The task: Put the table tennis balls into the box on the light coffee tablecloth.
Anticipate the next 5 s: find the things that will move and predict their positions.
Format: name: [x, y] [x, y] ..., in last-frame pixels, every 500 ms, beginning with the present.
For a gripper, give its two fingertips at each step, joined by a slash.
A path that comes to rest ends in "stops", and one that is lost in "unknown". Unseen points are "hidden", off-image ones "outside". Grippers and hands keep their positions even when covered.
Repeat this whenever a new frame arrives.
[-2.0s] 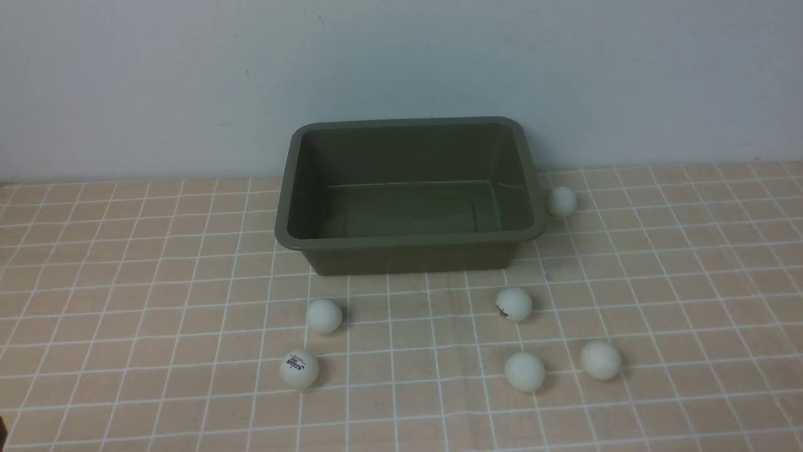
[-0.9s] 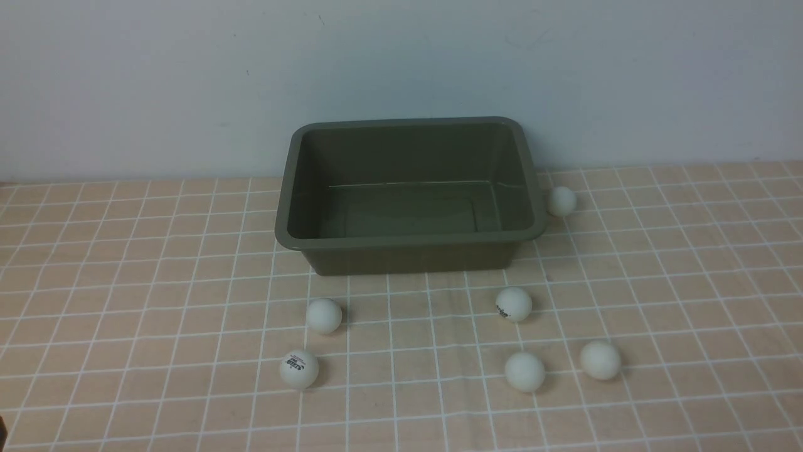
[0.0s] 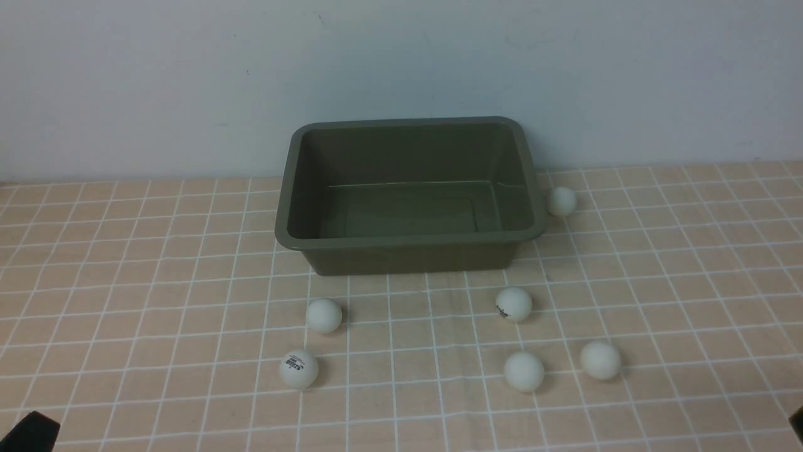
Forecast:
white table tennis ball: [601, 360] [601, 360] [601, 360] [601, 360] [601, 360] [601, 360] [601, 360] [602, 361] [606, 361] [598, 323] [521, 192]
robot's left gripper: [43, 427]/[43, 427] [40, 420]/[40, 420] outside [158, 364]/[158, 364] [234, 355]/[234, 355] [221, 325]/[221, 325] [223, 323]/[223, 323] [227, 317]/[227, 317] [230, 312]/[230, 312] [240, 318]/[257, 322] [262, 332]/[295, 339]
robot's right gripper: outside outside outside [697, 319]/[697, 319] [676, 357]/[676, 357] [666, 309]/[668, 309] [619, 323]/[653, 317] [599, 347]/[646, 336] [583, 351]/[626, 342] [575, 322]/[606, 316] [503, 162]/[531, 160]

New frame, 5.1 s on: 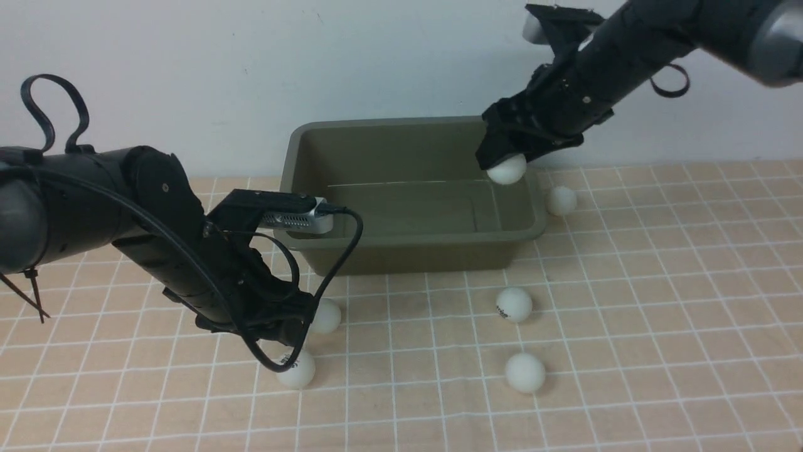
white table tennis ball: [506, 166] [488, 163] [470, 161] [462, 190] [453, 215] stops
white table tennis ball: [296, 368] [295, 368] [294, 368] [294, 368] [304, 317] [328, 237] [348, 230] [368, 222] [378, 227] [389, 234] [395, 235]
white table tennis ball: [524, 372] [524, 372] [524, 372] [524, 372] [524, 372] [524, 372] [524, 372] [524, 372] [524, 372] [524, 372] [492, 229]
robot's left gripper: [266, 332]/[299, 338] [266, 328]/[311, 342] [273, 361]/[319, 374] [280, 363]/[317, 373] [282, 367]/[310, 375] [329, 183]/[357, 189] [362, 196]/[386, 201] [351, 181]/[392, 191] [285, 71]/[335, 77] [269, 64]/[322, 70] [191, 124]/[239, 135]
robot's right gripper: [482, 159]/[509, 156] [438, 143]/[464, 138] [446, 157]/[472, 151] [436, 168]/[469, 163] [518, 52]/[563, 44] [615, 174]/[666, 167] [537, 345]/[577, 321] [524, 348]/[563, 326] [514, 370]/[550, 349] [512, 377]/[540, 361] [475, 231]/[506, 216]

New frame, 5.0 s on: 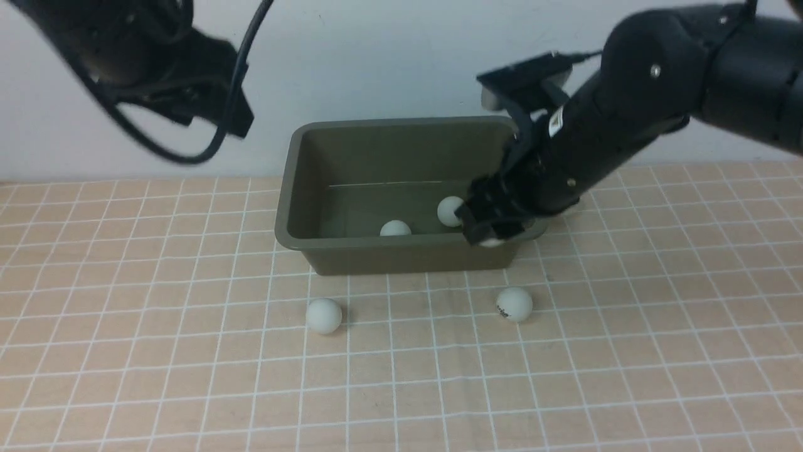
white table tennis ball: [453, 211] [453, 211] [453, 211] [452, 210] [451, 208] [447, 203] [428, 190] [419, 199] [420, 208] [429, 216] [431, 220]
white table tennis ball: [492, 229] [450, 166] [438, 160] [419, 168] [390, 178] [368, 185] [378, 183] [388, 185] stops
white table tennis ball: [324, 316] [324, 316] [324, 316] [324, 316] [324, 316] [323, 316] [322, 314] [336, 255] [351, 195] [370, 157] [361, 196]
robot's left gripper: [191, 124]/[239, 135] [206, 306]/[249, 315] [276, 294]/[315, 311] [296, 299]/[333, 316] [305, 272]/[341, 292] [308, 291]/[343, 308] [315, 296]/[342, 307] [334, 301]/[357, 310] [338, 131]/[364, 138] [365, 142]/[387, 148] [354, 168]/[379, 177]
robot's right gripper: [475, 231]/[506, 216] [424, 164]/[452, 151] [422, 169]/[449, 161] [425, 162]/[455, 155] [420, 163]/[449, 156] [420, 165]/[449, 157] [427, 161]/[457, 152] [593, 14]/[634, 6] [636, 240]/[673, 230] [541, 284]/[572, 265] [520, 294]/[551, 277]

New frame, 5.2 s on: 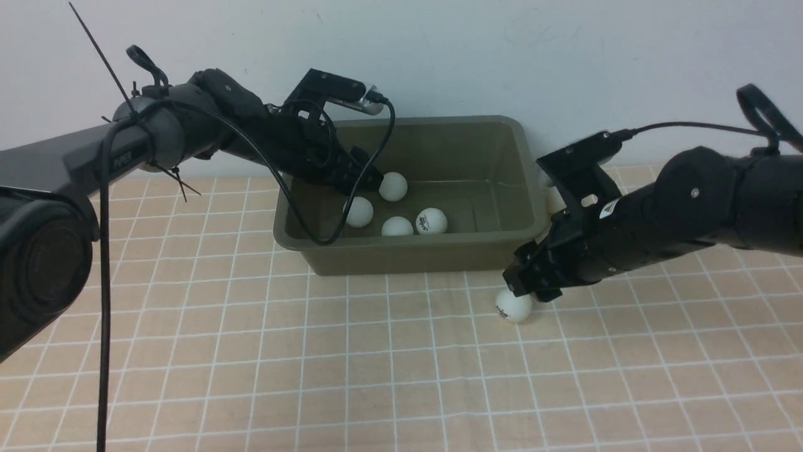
white table tennis ball: [398, 231] [398, 231] [398, 231] [398, 231] [398, 231] [392, 230] [383, 227] [376, 227] [383, 229] [393, 230] [401, 233]
white table tennis ball: [358, 211] [364, 227] hidden [370, 247] stops
white table tennis ball: [514, 304] [514, 304] [514, 304] [502, 281] [471, 205] [445, 181] [427, 208] [425, 198] stops
robot's left gripper: [355, 169]/[381, 180] [369, 107]/[394, 122] [334, 53]/[360, 76] outside [112, 43]/[157, 68] [53, 155]/[96, 187] [7, 155]/[54, 194] outside/[34, 200] outside/[47, 256] [1, 216]/[48, 256] [10, 216]/[56, 256]
robot's right gripper: [513, 279]/[545, 263] [508, 297]/[538, 281] [493, 299]/[519, 286] [492, 330]/[516, 318] [446, 142]/[472, 131] [429, 192]/[452, 181] [440, 168]/[476, 149] [570, 126]/[616, 115] [565, 185]/[603, 177] [557, 188]/[593, 179] [554, 190]/[590, 180]

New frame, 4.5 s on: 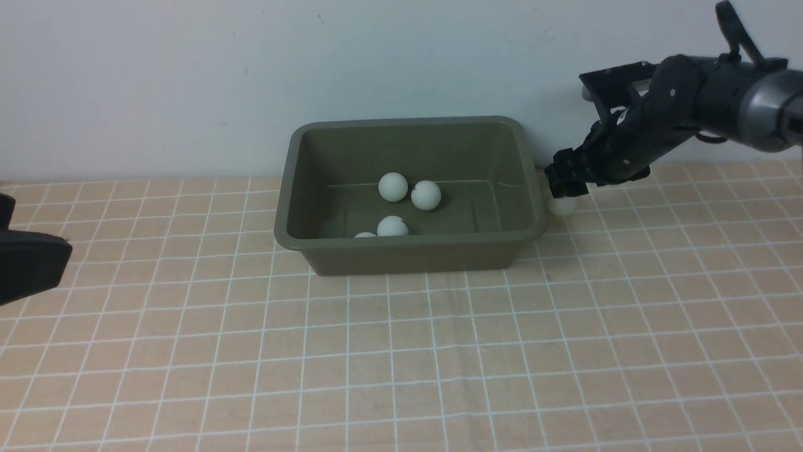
white table tennis ball: [393, 230] [401, 233] [406, 232] [409, 229] [428, 230] [463, 231] [452, 217] [438, 203] [419, 198] [410, 201] [412, 205]
white table tennis ball: [393, 186] [393, 186] [393, 186] [395, 184] [412, 183] [460, 183] [473, 181] [483, 178] stops
white table tennis ball: [365, 246] [366, 246] [366, 246] [369, 243] [388, 241] [422, 242] [440, 242] [453, 242] [439, 242] stops
white table tennis ball: [425, 195] [423, 197] [422, 197] [423, 195] [438, 196] [479, 207] stops
white table tennis ball: [562, 201] [562, 201] [561, 200] [560, 201] [560, 201] [561, 206] [571, 221] [582, 235] [589, 238] stops
robot's right gripper: [557, 188]/[593, 179] [554, 190]/[590, 180] [548, 194]/[583, 186] [547, 193]/[569, 189] [547, 193]/[568, 188] [548, 187]/[566, 183] [550, 198]/[568, 193] [593, 166]/[612, 162] [609, 176]/[627, 174] [586, 214]/[620, 213] [580, 219]/[615, 218]

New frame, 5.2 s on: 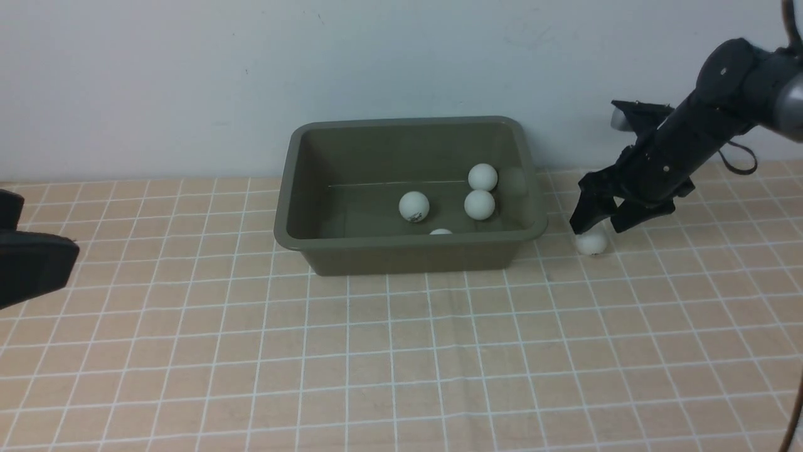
white table tennis ball: [591, 239] [604, 244] [571, 214] [492, 203] [413, 236] [334, 210] [339, 208] [338, 218] [338, 229] stops
robot's left gripper: [10, 215]/[55, 257] [10, 215]/[55, 257] [10, 215]/[55, 257] [19, 215]/[63, 256] [31, 214]/[74, 256] outside outside outside outside outside outside
robot's right gripper: [576, 227]/[610, 227] [573, 249]/[599, 248] [547, 105]/[573, 108] [424, 176]/[449, 172] [420, 189]/[455, 185] outside outside outside outside outside outside

